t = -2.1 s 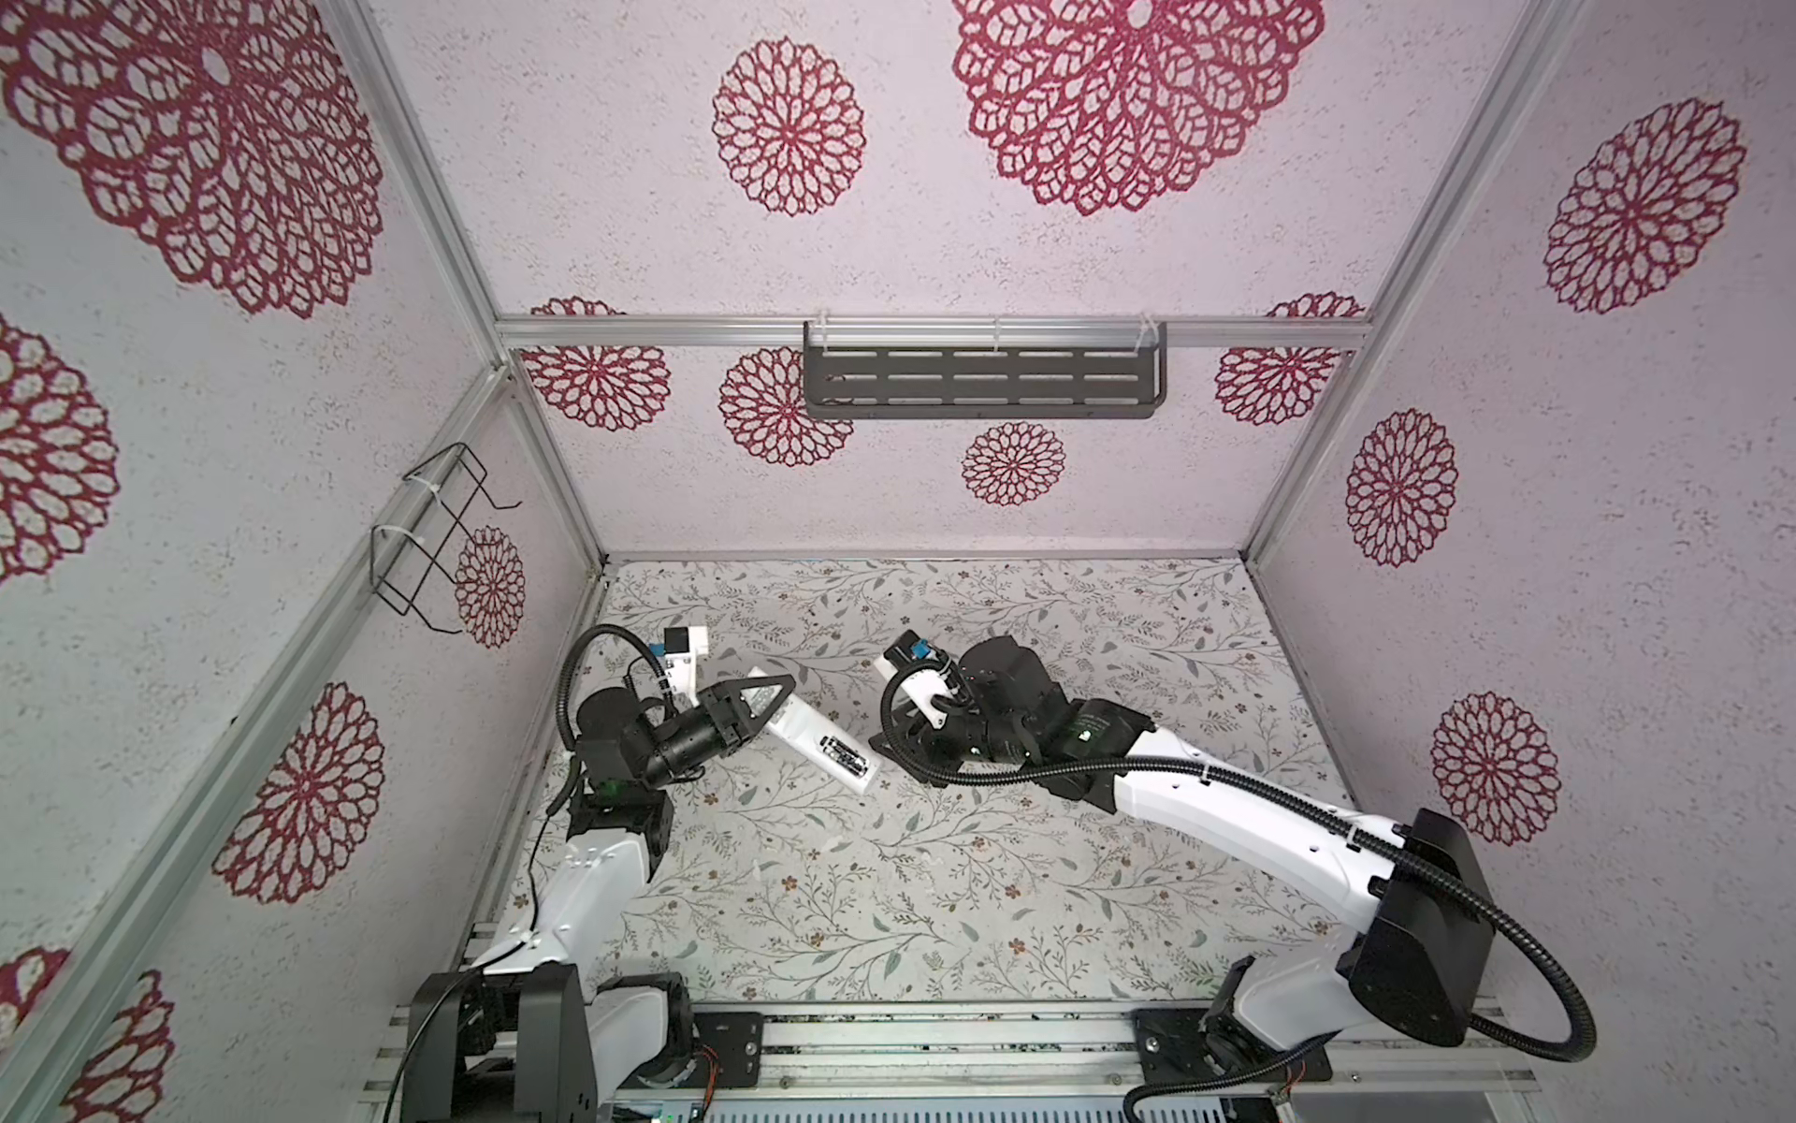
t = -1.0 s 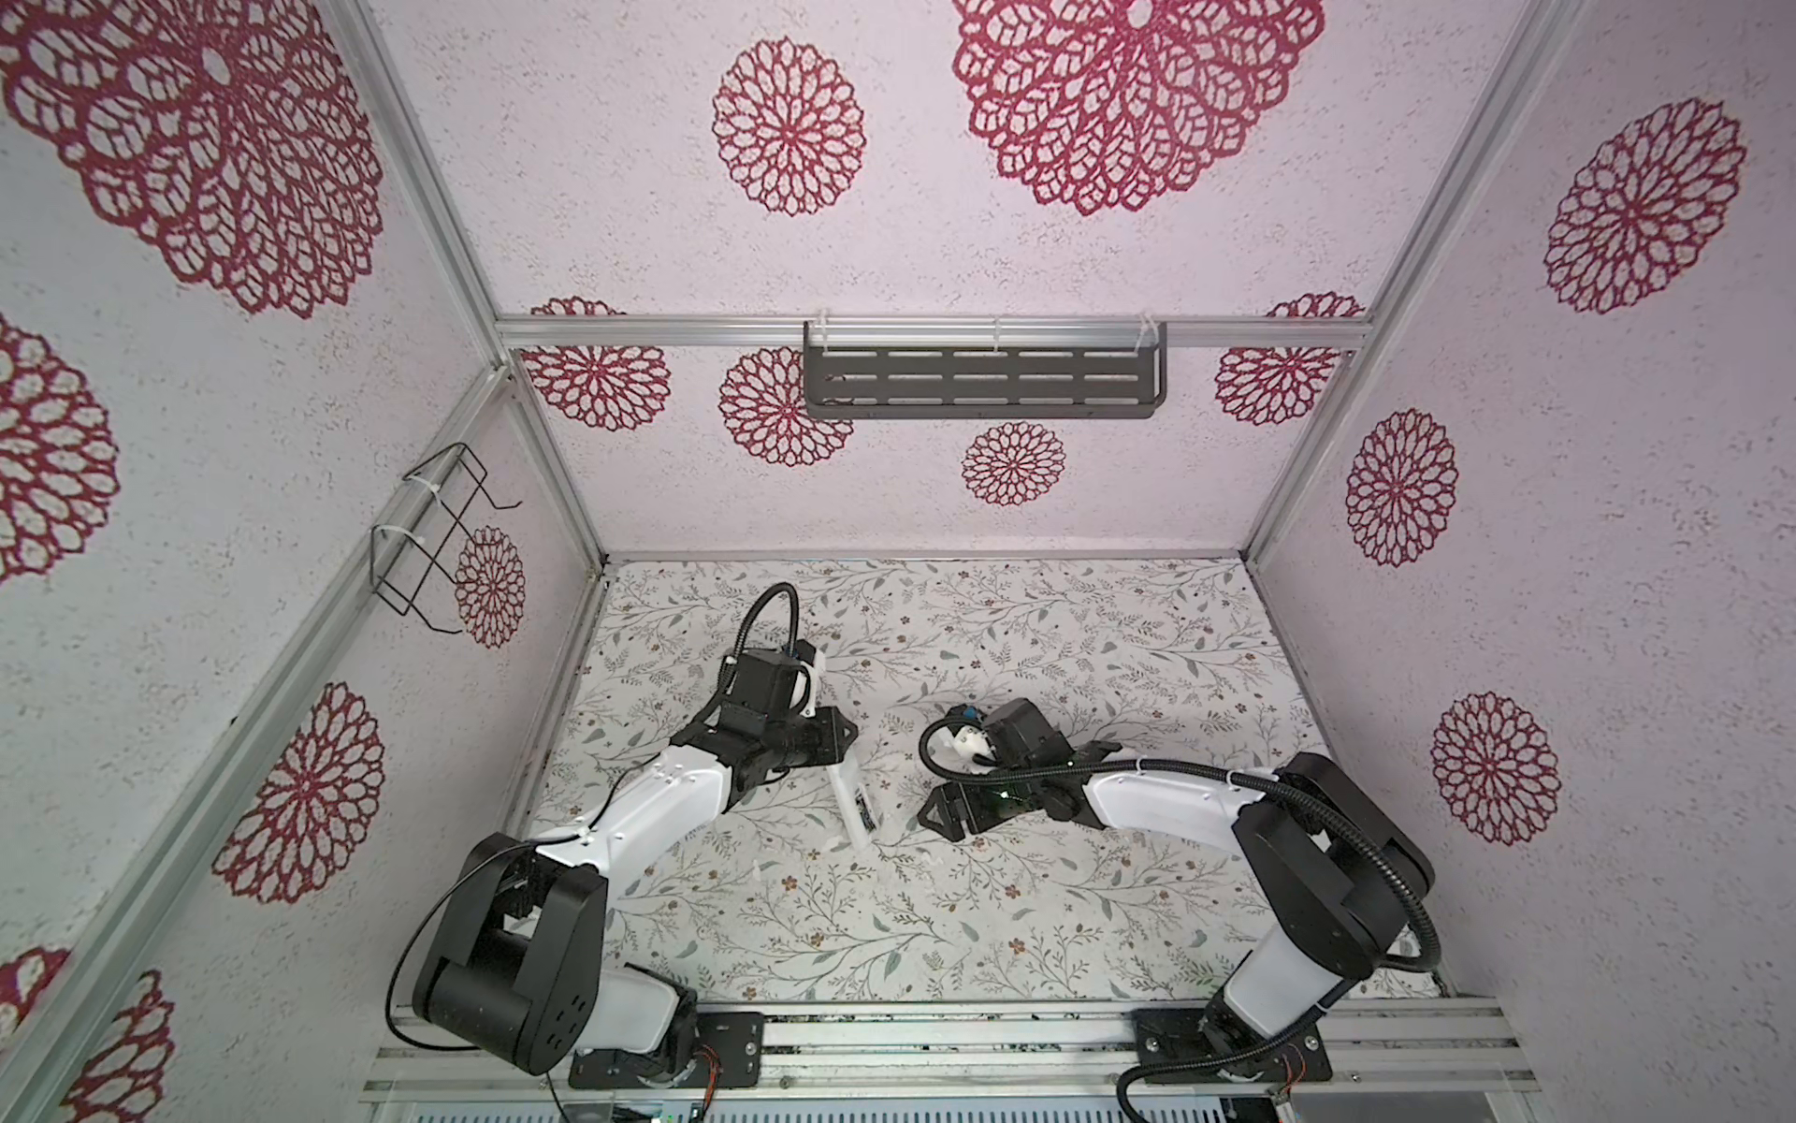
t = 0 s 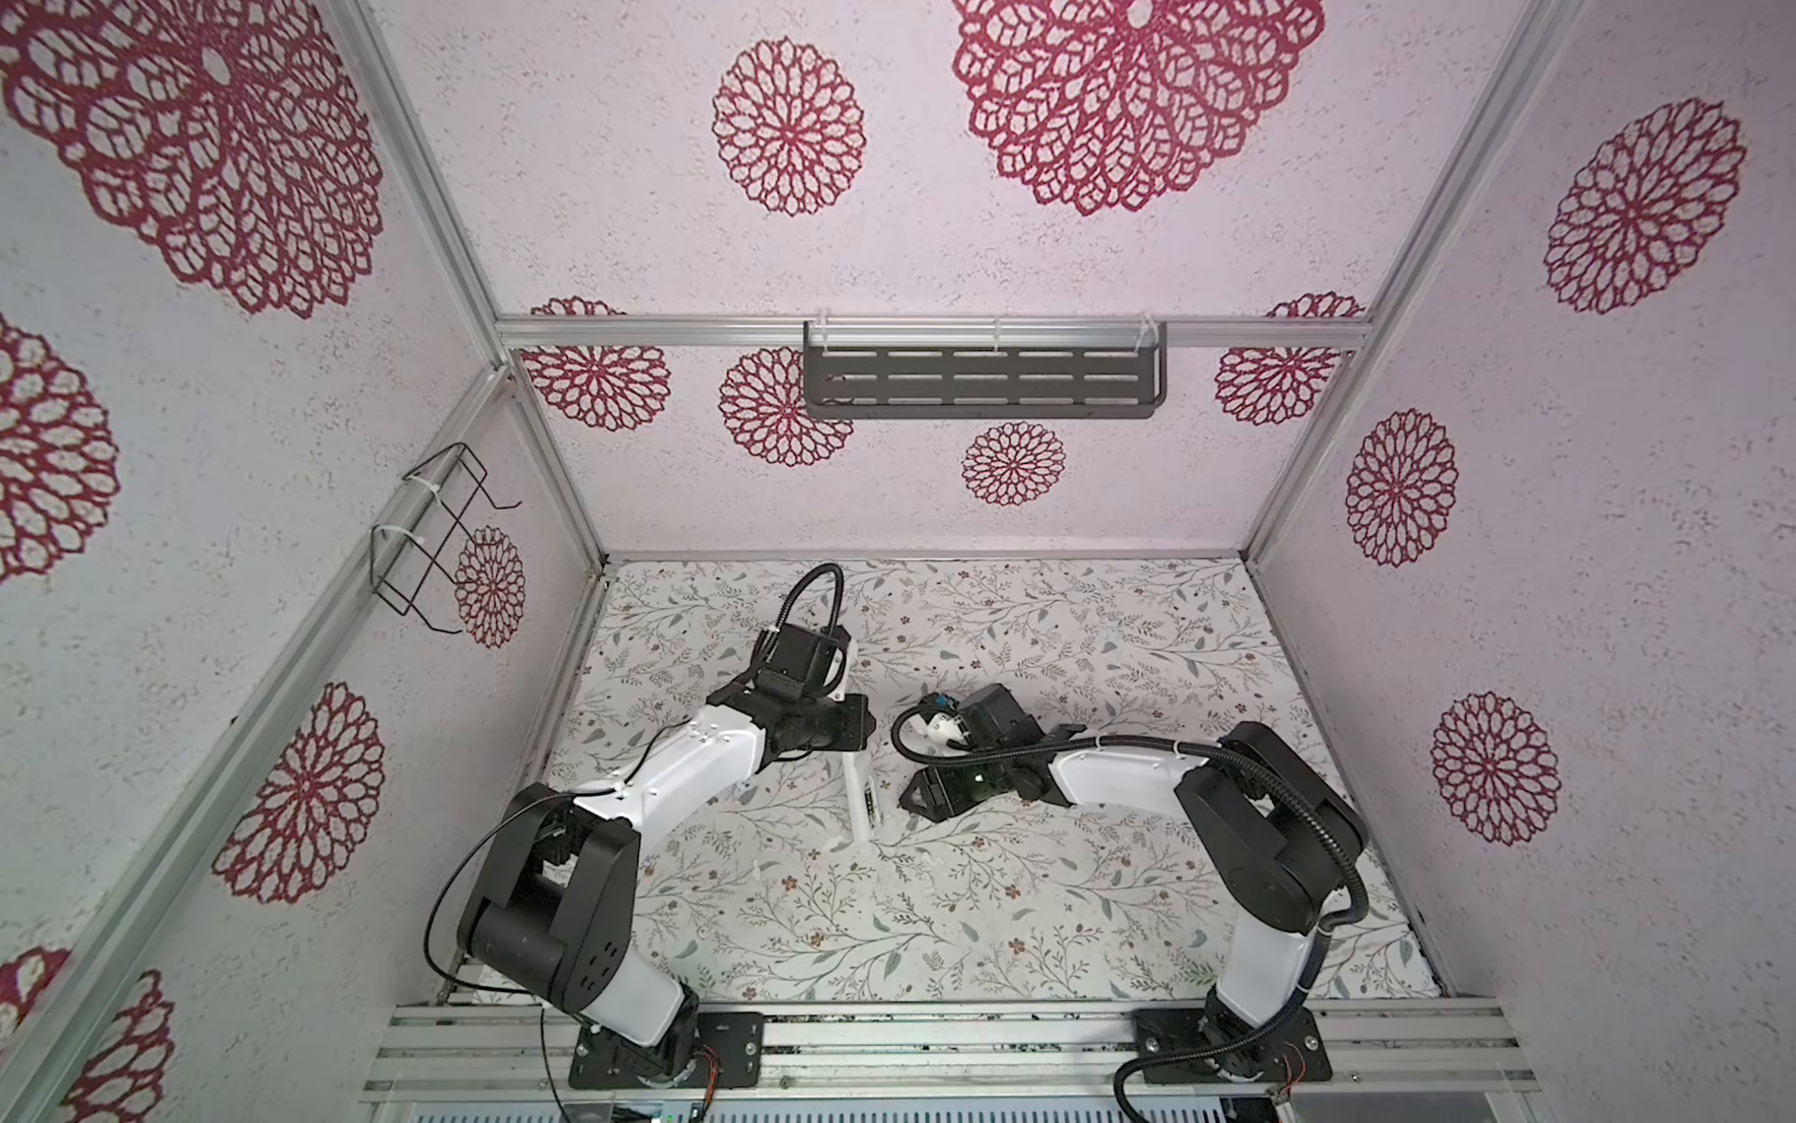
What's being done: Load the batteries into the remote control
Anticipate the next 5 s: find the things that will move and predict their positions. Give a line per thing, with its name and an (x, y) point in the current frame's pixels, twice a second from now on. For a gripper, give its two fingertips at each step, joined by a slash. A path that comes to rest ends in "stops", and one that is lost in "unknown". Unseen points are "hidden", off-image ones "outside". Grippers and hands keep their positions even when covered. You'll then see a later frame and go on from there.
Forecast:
white remote control: (856, 792) (813, 785) (801, 784) (803, 786) (805, 786) (807, 786) (805, 786) (805, 786) (811, 785) (824, 772) (830, 750)
robot's left gripper: (859, 725)/(872, 725) (804, 715)/(818, 713) (792, 718)/(805, 716) (792, 718)/(805, 716) (802, 720)/(814, 718) (800, 720)/(812, 717) (792, 723)/(804, 720) (789, 722)/(801, 720) (798, 721)/(809, 718) (806, 726)/(815, 721) (802, 696)/(807, 692)
robot's right gripper: (903, 802)/(931, 788) (917, 789)/(942, 778) (922, 795)/(937, 786) (931, 797)/(938, 792) (926, 796)/(931, 793) (916, 793)/(923, 788) (921, 808)/(933, 798) (919, 801)/(929, 793) (919, 792)/(923, 788) (858, 749)/(861, 745) (844, 757)/(847, 753)

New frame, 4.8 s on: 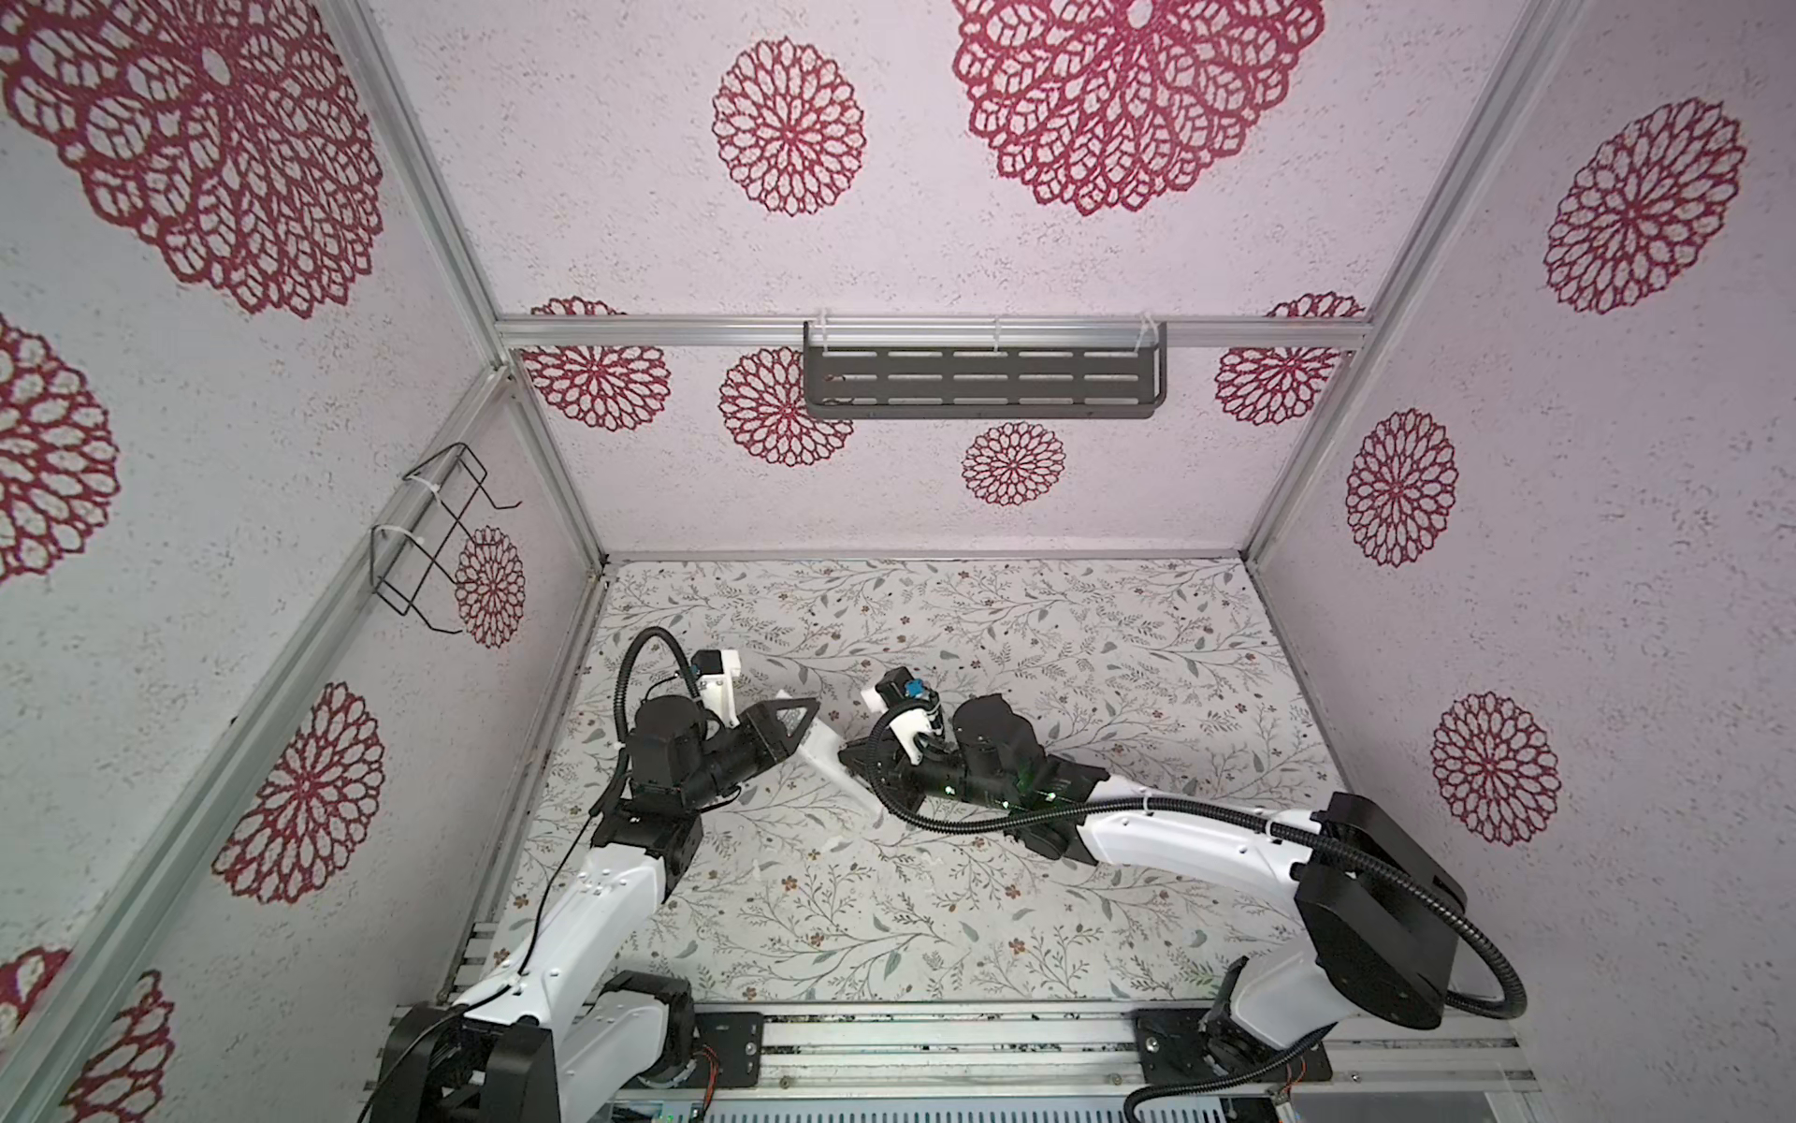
white remote control: (831, 755) (828, 741) (823, 742) (817, 734) stops
robot's left gripper: (809, 709)/(815, 704) (802, 689)/(806, 686) (800, 695)/(804, 691) (797, 688)/(801, 685) (789, 683)/(792, 679) stops
robot's right gripper: (842, 754)/(845, 750) (843, 759)/(846, 754) (847, 750)/(850, 745) (845, 752)/(848, 747) (836, 747)/(839, 743) (832, 751)/(837, 744) (829, 759)/(838, 744) (831, 765)/(844, 743) (849, 742)/(872, 707) (839, 721)/(866, 695) (835, 702)/(864, 697)

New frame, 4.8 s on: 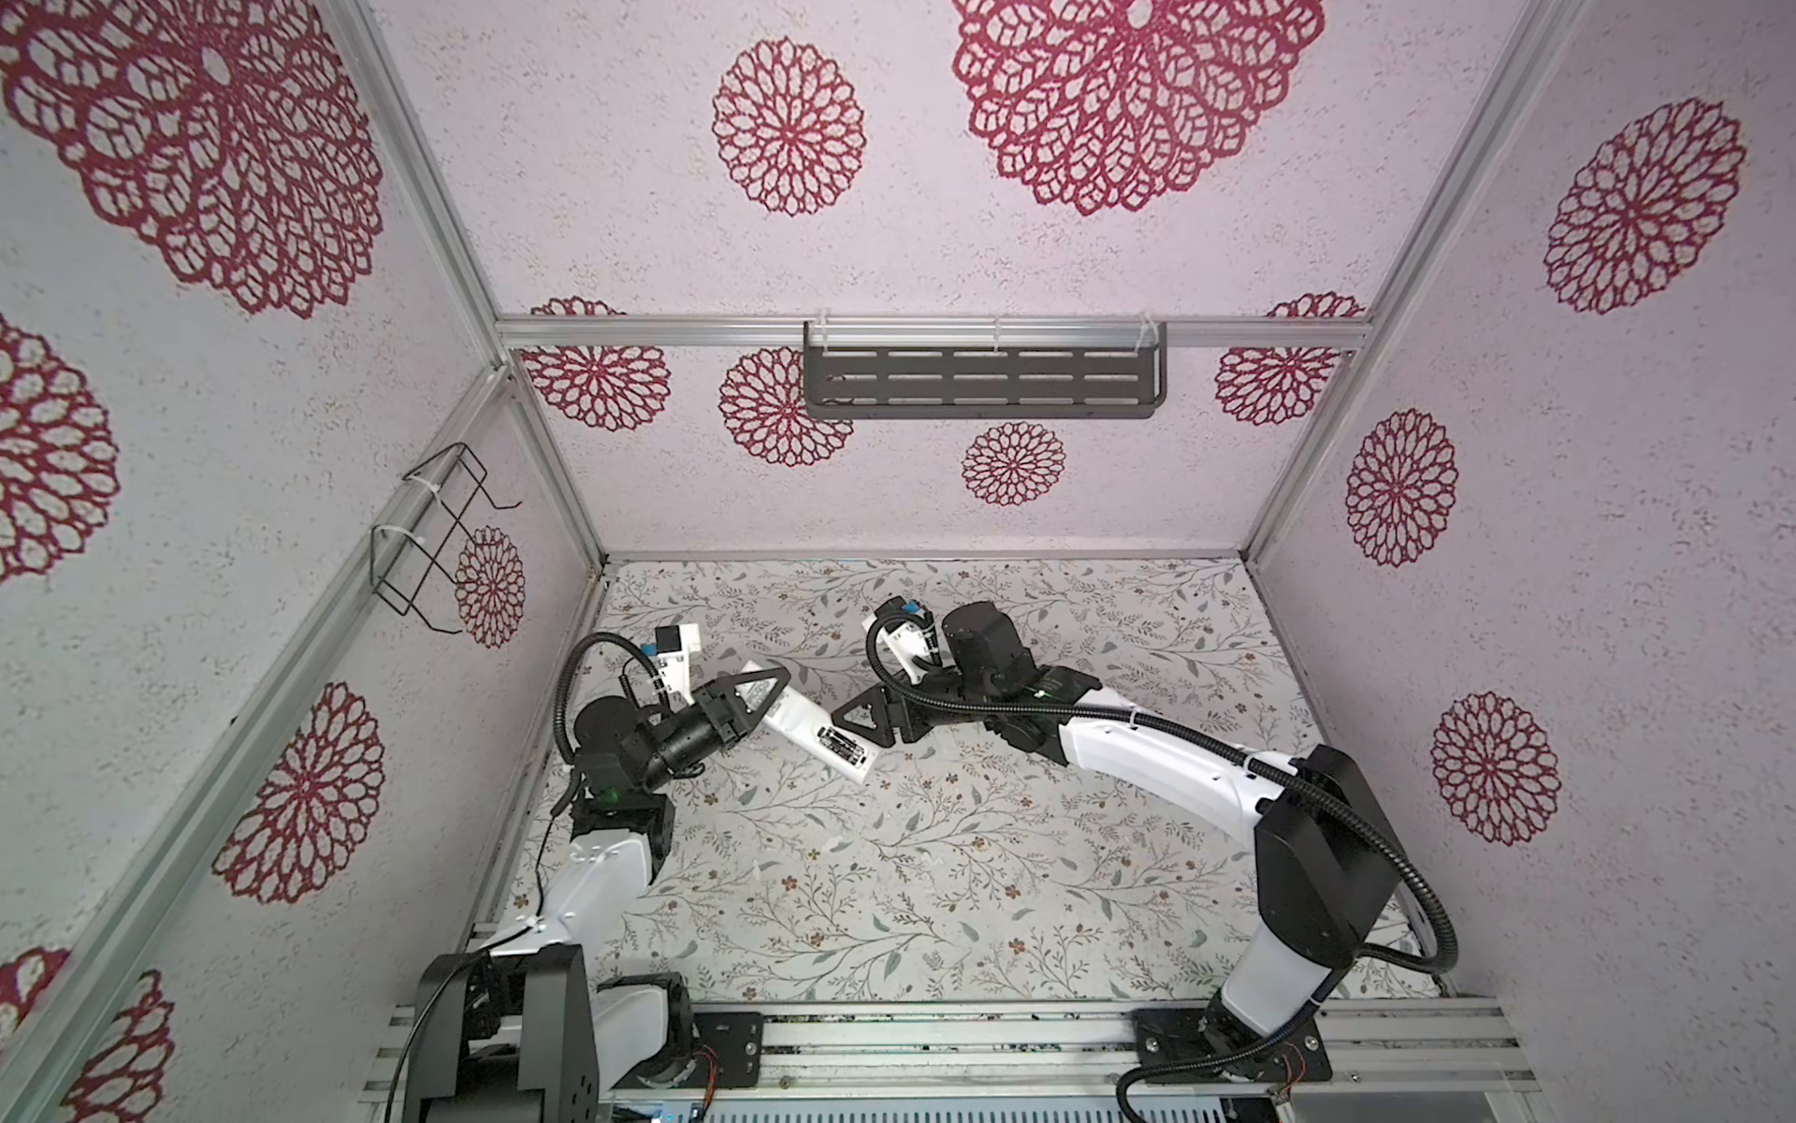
robot's left gripper: (785, 678)/(788, 674) (774, 684)/(778, 681) (765, 683)/(770, 680) (757, 677)/(761, 674) (755, 675)/(760, 672) (754, 675)/(759, 672) (754, 674)/(759, 671) (755, 674)/(759, 672) (756, 675)/(760, 671) (754, 671)/(757, 668) (750, 660)/(754, 657)
robot's right gripper: (834, 716)/(861, 700) (839, 696)/(881, 709) (816, 707)/(854, 726) (811, 721)/(847, 739) (808, 720)/(842, 738) (803, 725)/(838, 741) (801, 720)/(835, 738) (808, 723)/(837, 739) (814, 723)/(833, 734) (821, 724)/(840, 734) (875, 717)/(903, 726)

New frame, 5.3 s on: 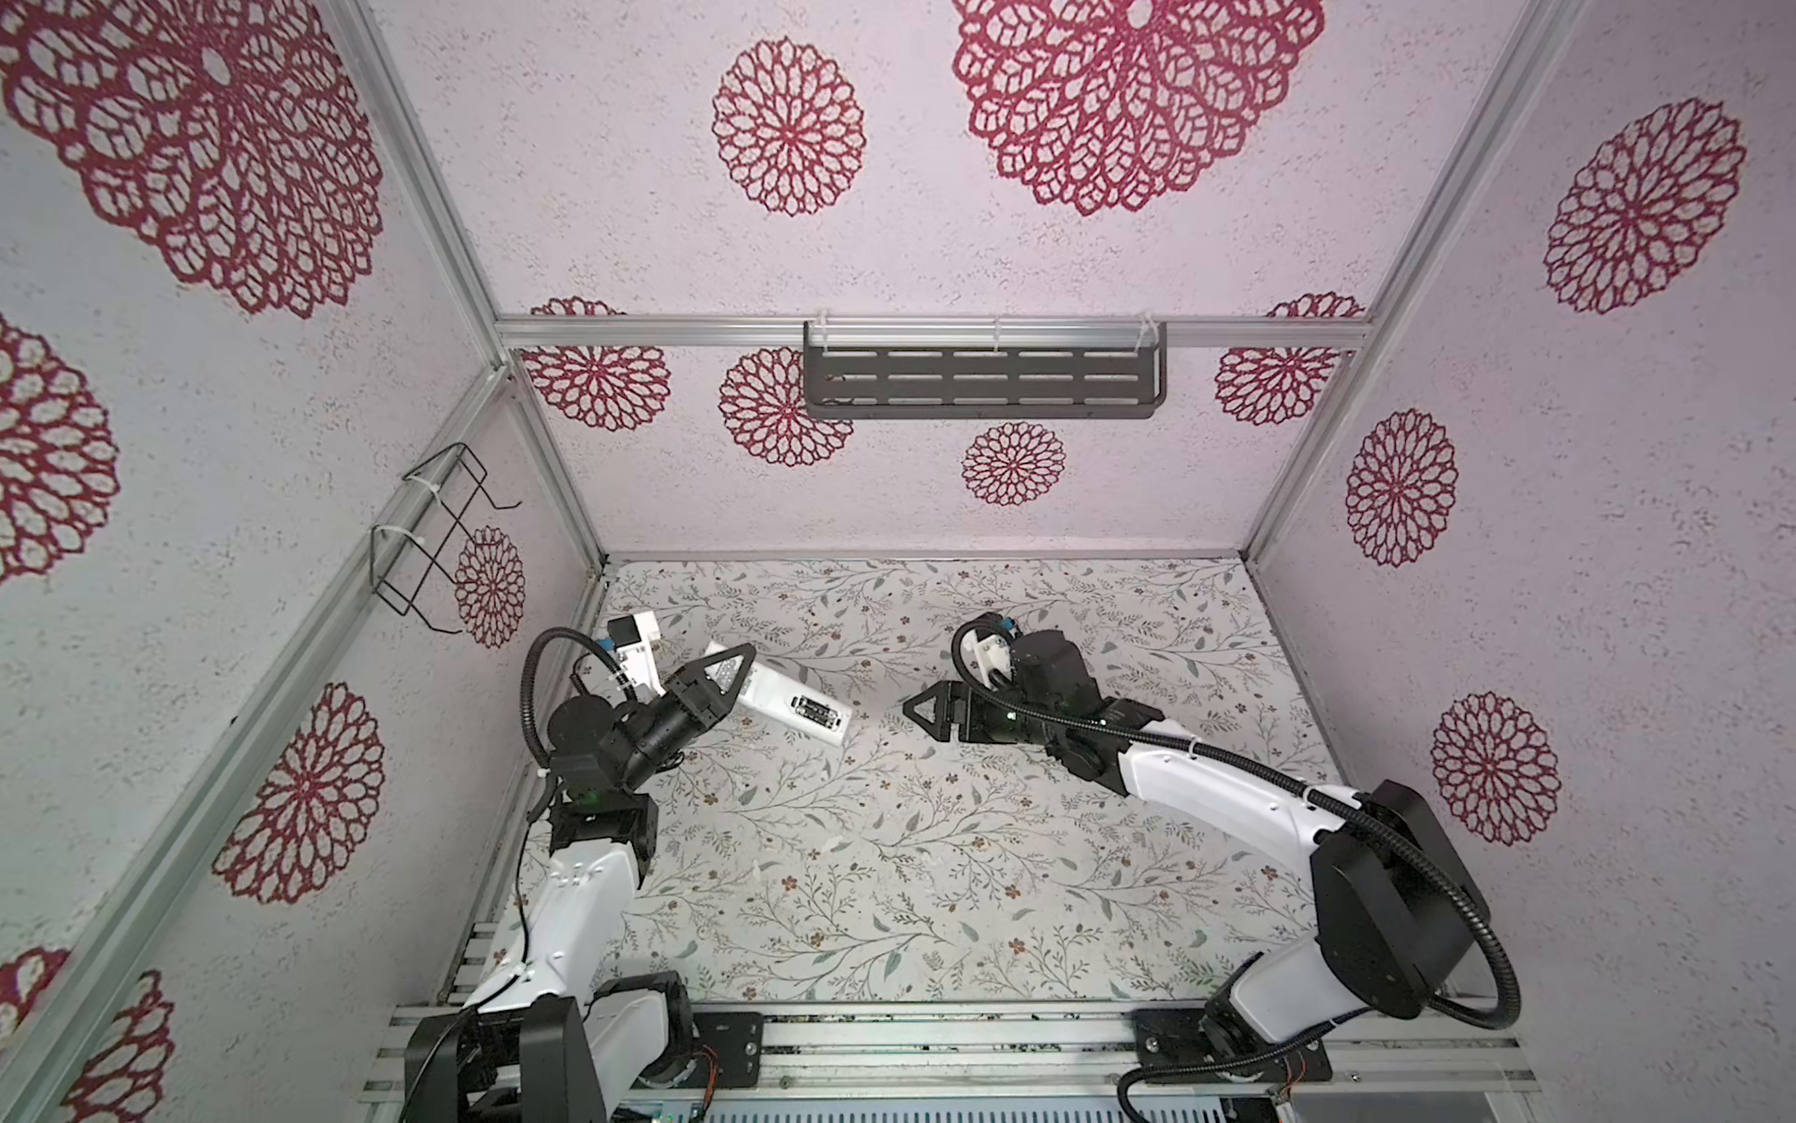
white remote control: (780, 696) (778, 718) (783, 730) (783, 730) (807, 741) (823, 748) stops
small black battery: (814, 707) (809, 735) (814, 750) (814, 750) (837, 761) (854, 771) (858, 766) (856, 763) (855, 761) (853, 761) hidden
robot's left gripper: (746, 652)/(750, 649) (753, 672)/(759, 669) (760, 683)/(765, 679) (761, 681)/(765, 677) (786, 695)/(791, 691) (812, 701)/(817, 697) stops
robot's right gripper: (906, 708)/(946, 711) (927, 731)/(971, 723) (926, 729)/(961, 719) (933, 730)/(951, 724) (941, 736)/(955, 731) (903, 730)/(914, 721) (861, 756)/(871, 743) stops

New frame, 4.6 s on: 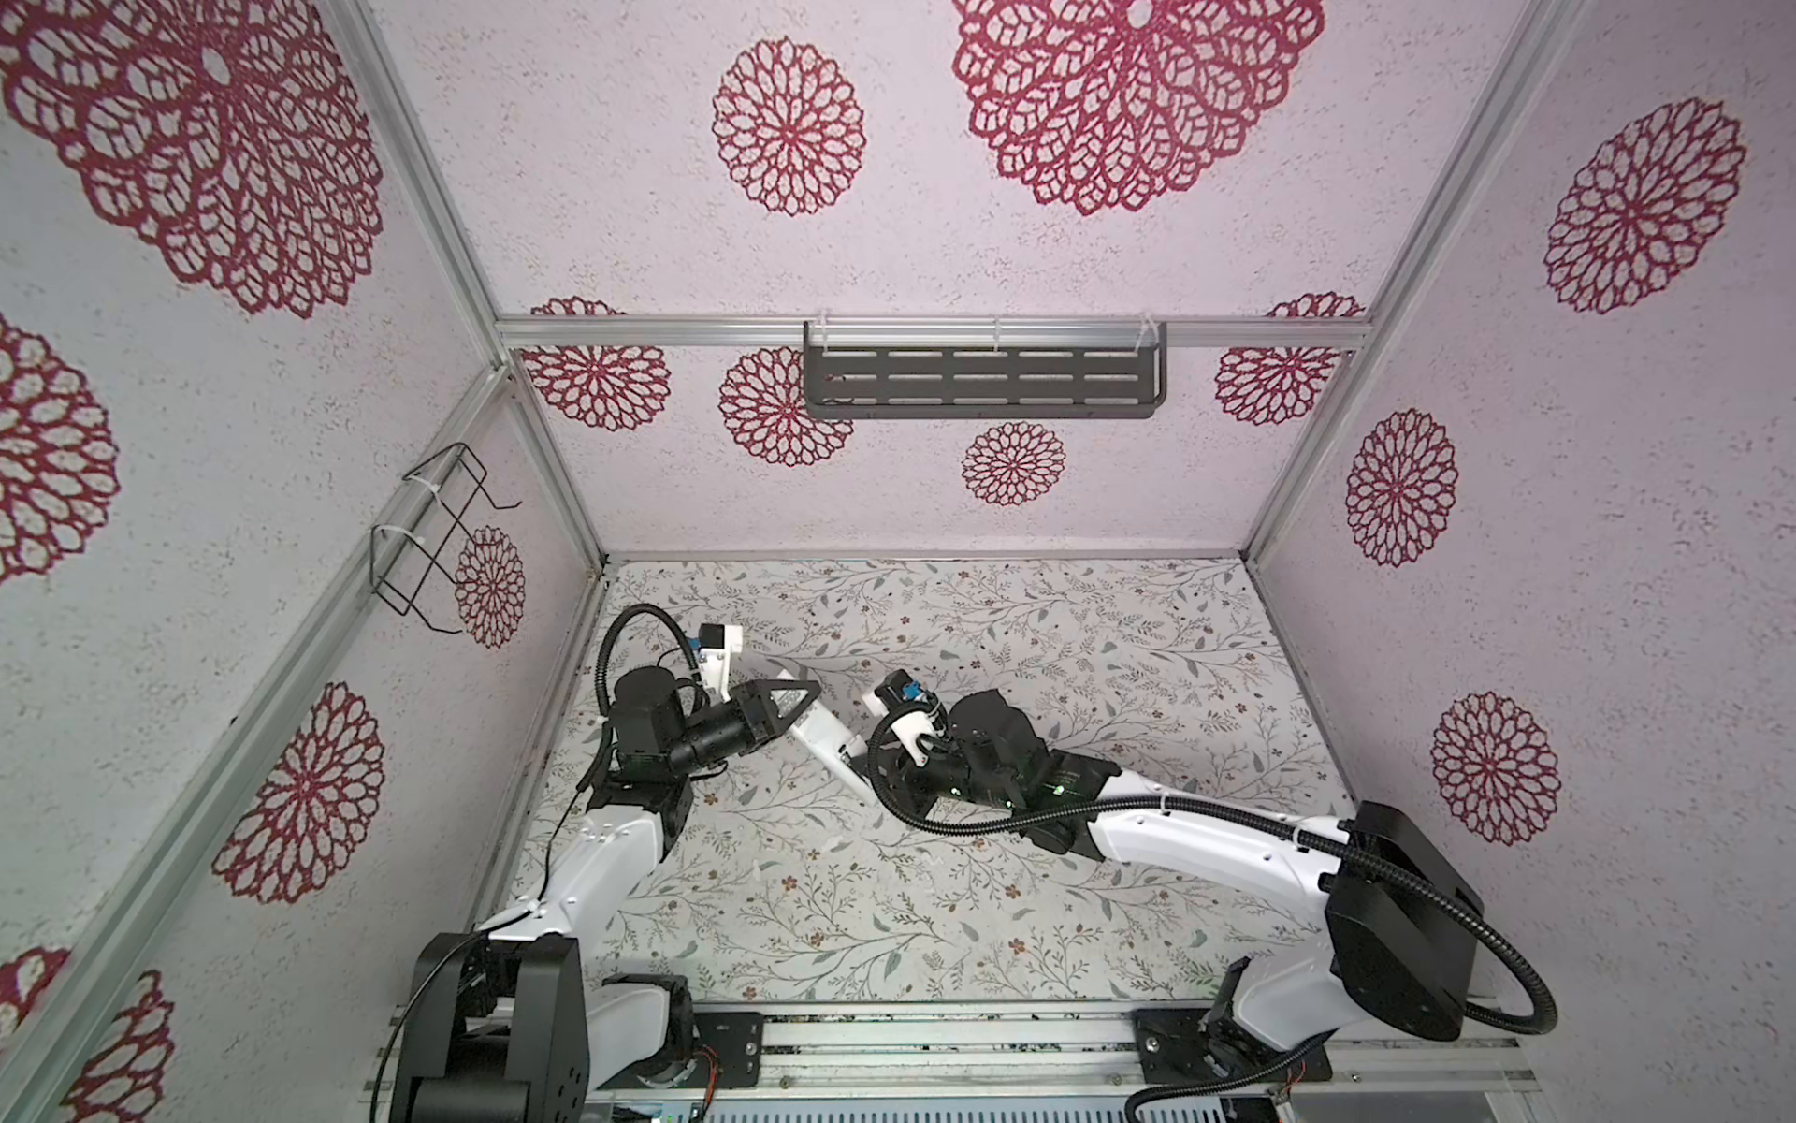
robot's right gripper: (854, 761)/(865, 748) (851, 764)/(861, 751) (847, 768)/(862, 748) (847, 769)/(863, 747) (846, 771)/(863, 745) (844, 770)/(867, 736) (839, 769)/(864, 729) (831, 779)/(856, 734) (830, 773)/(858, 726) (824, 761)/(854, 715) (944, 715)/(987, 705)

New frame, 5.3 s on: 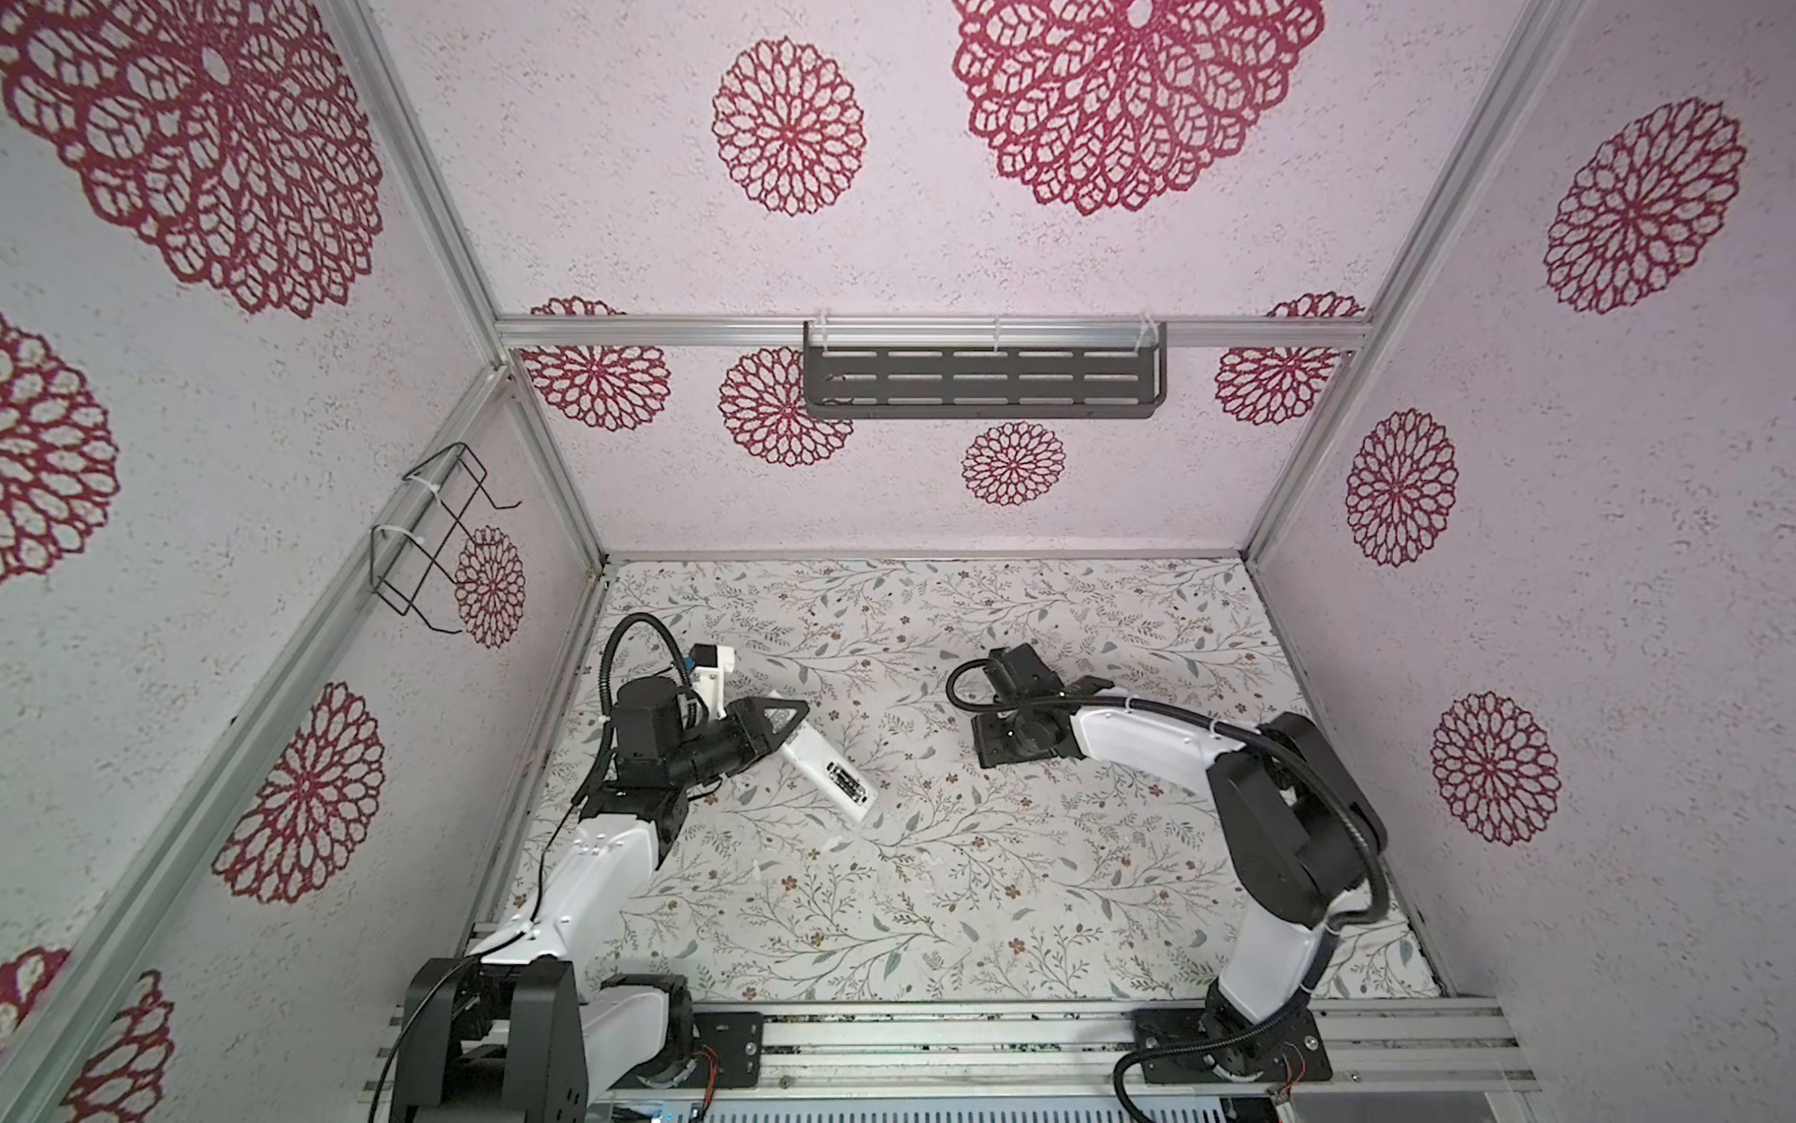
white remote control: (817, 758) (828, 758) (860, 778) (874, 784) (887, 789) stops
small black battery: (845, 780) (856, 780) (887, 799) (900, 801) stops
small black battery: (842, 786) (853, 786) (882, 804) (896, 807) stops
robot's left gripper: (800, 712)/(806, 707) (811, 714)/(817, 709) (865, 737)/(872, 732) (848, 751)/(887, 729) (825, 745)/(869, 724) (803, 739)/(849, 717) (797, 738)/(843, 716) (803, 740)/(849, 722) (870, 727)/(912, 723) (909, 716)/(933, 717) (921, 722)/(923, 722)
robot's right gripper: (976, 747)/(1015, 741) (985, 730)/(1016, 724) (987, 727)/(1002, 724) (983, 752)/(994, 749) (973, 731)/(987, 726) (973, 737)/(986, 732) (973, 738)/(983, 734) (967, 732)/(972, 730) (953, 709)/(955, 709) (938, 707)/(940, 706) (931, 716)/(950, 705)

